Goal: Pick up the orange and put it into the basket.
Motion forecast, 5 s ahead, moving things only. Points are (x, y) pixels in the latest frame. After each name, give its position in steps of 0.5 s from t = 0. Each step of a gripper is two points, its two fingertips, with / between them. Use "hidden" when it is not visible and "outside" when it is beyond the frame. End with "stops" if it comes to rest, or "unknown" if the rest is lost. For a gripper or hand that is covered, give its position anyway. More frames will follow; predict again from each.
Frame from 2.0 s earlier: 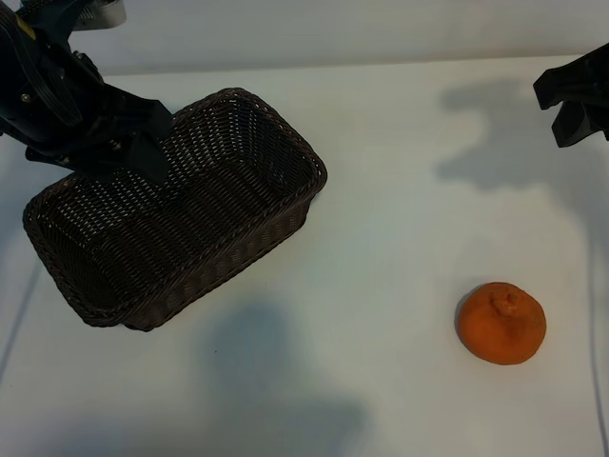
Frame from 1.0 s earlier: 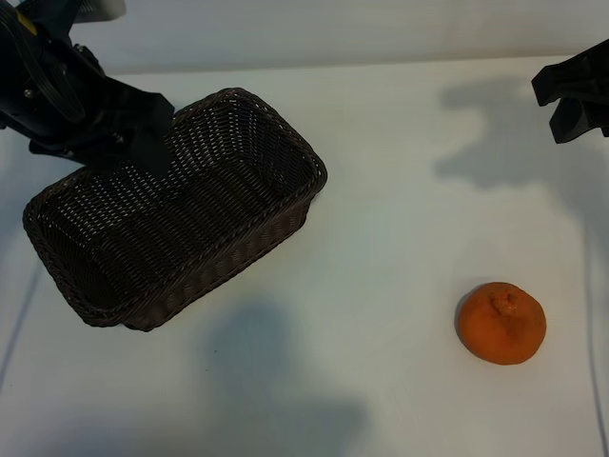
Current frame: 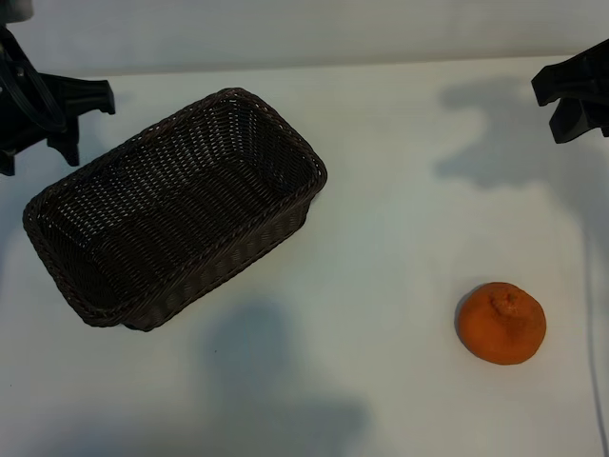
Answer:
dark brown wicker basket: (175, 208) (175, 208) (175, 208) (175, 208) (175, 208) (178, 207) (195, 209) (217, 208) (211, 133) (205, 161) (223, 167)
robot's left gripper: (10, 161)/(71, 153) outside/(56, 193) outside/(45, 251) (11, 255)/(62, 235) (33, 276)/(80, 255) (60, 284)/(99, 265) (80, 273)/(93, 266) (100, 259)/(111, 253) (74, 164)/(87, 157) (71, 168)/(84, 166) (105, 167)/(117, 164)
robot's right gripper: (559, 132)/(601, 127) (559, 132)/(601, 127) (559, 132)/(601, 127) (554, 131)/(596, 127) (553, 131)/(595, 126) (553, 131)/(595, 126) (553, 130)/(595, 126) (552, 127)/(593, 122) (551, 127)/(593, 122) (547, 127)/(588, 123) (546, 127)/(588, 123)

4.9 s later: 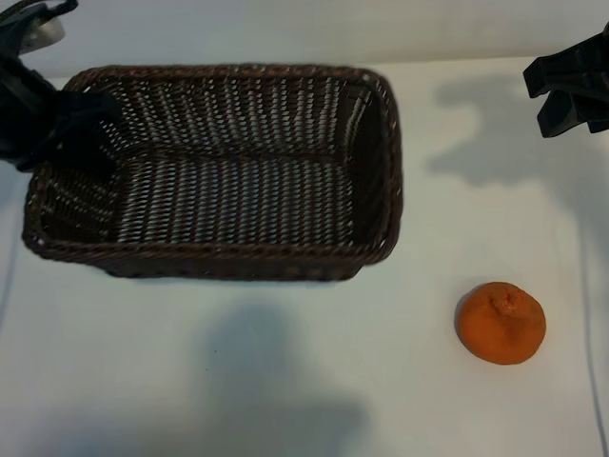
dark brown wicker basket: (217, 172) (243, 151) (287, 165) (316, 177) (325, 187) (328, 203) stops
robot's left gripper: (93, 175)/(105, 172) (122, 164)/(134, 160) (175, 167)/(186, 165) (211, 185)/(222, 183) (224, 197)/(234, 194) (226, 204)/(236, 202) (226, 206)/(236, 204) (224, 208)/(238, 205) (214, 218)/(248, 211) (205, 202)/(241, 195) (154, 184)/(195, 182)

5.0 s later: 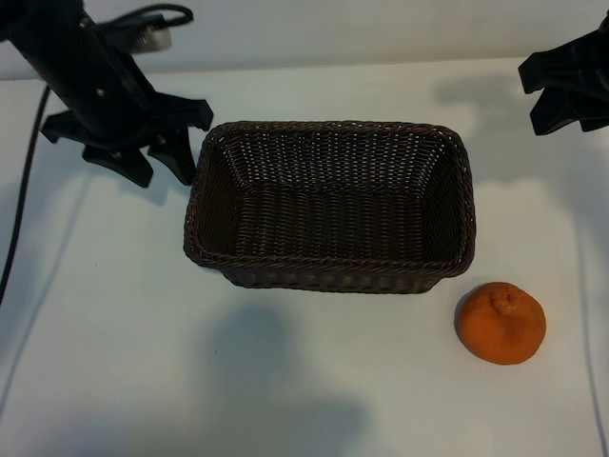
robot's left gripper: (152, 180)/(193, 179) (130, 147)/(174, 147) (121, 109)/(167, 108) (123, 181)/(167, 183) stops
robot's right gripper: (540, 124)/(581, 122) (540, 124)/(581, 122) (540, 124)/(581, 122) (531, 124)/(571, 123) (529, 124)/(570, 123) (529, 124)/(569, 123) (560, 135)/(602, 128) (567, 139)/(607, 128) (564, 168)/(603, 157) (557, 258)/(598, 245) (534, 270)/(572, 258)

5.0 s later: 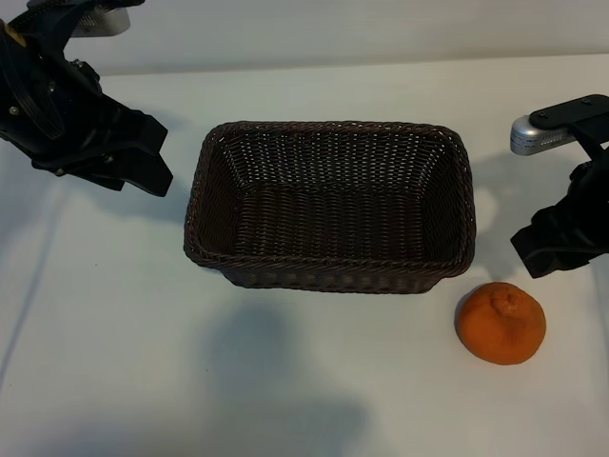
orange: (501, 323) (501, 323) (501, 323) (501, 323) (501, 323) (502, 323) (503, 325) (505, 326) (531, 276) (556, 227) (559, 195)
robot's right gripper: (532, 270)/(570, 258) (525, 288)/(561, 275) (517, 298)/(553, 285) (499, 310)/(533, 294) (492, 319)/(526, 306) (489, 317)/(523, 303) (488, 319)/(522, 306) (497, 327)/(513, 321) (529, 317)/(535, 314) (574, 232)/(582, 228) (568, 185)/(576, 182)

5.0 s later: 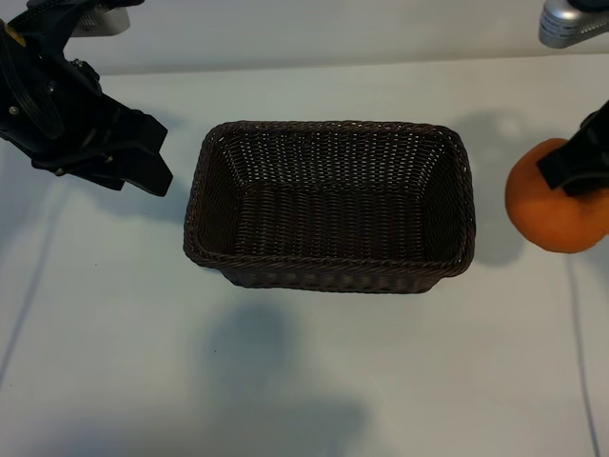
orange: (559, 195) (499, 186) (374, 148) (368, 144) (359, 170) (349, 205) (353, 226) (353, 227) (349, 232) stops
robot's right gripper: (568, 185)/(576, 182) (508, 174)/(515, 171) (366, 140)/(372, 136) (363, 139)/(369, 135) (356, 157)/(362, 153) (344, 192)/(349, 188) (347, 214)/(351, 210) (343, 217)/(354, 209) (333, 223)/(363, 201) (357, 187)/(391, 160) (388, 186)/(422, 156)

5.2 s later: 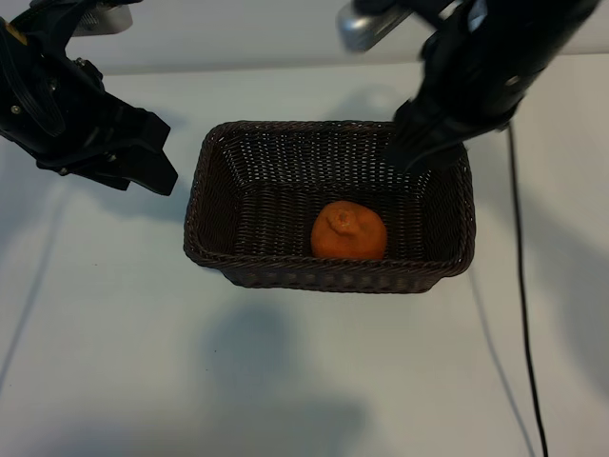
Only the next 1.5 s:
robot's right gripper: (411, 164)/(447, 133) (571, 64)/outside (592, 93)/outside (572, 130)/outside

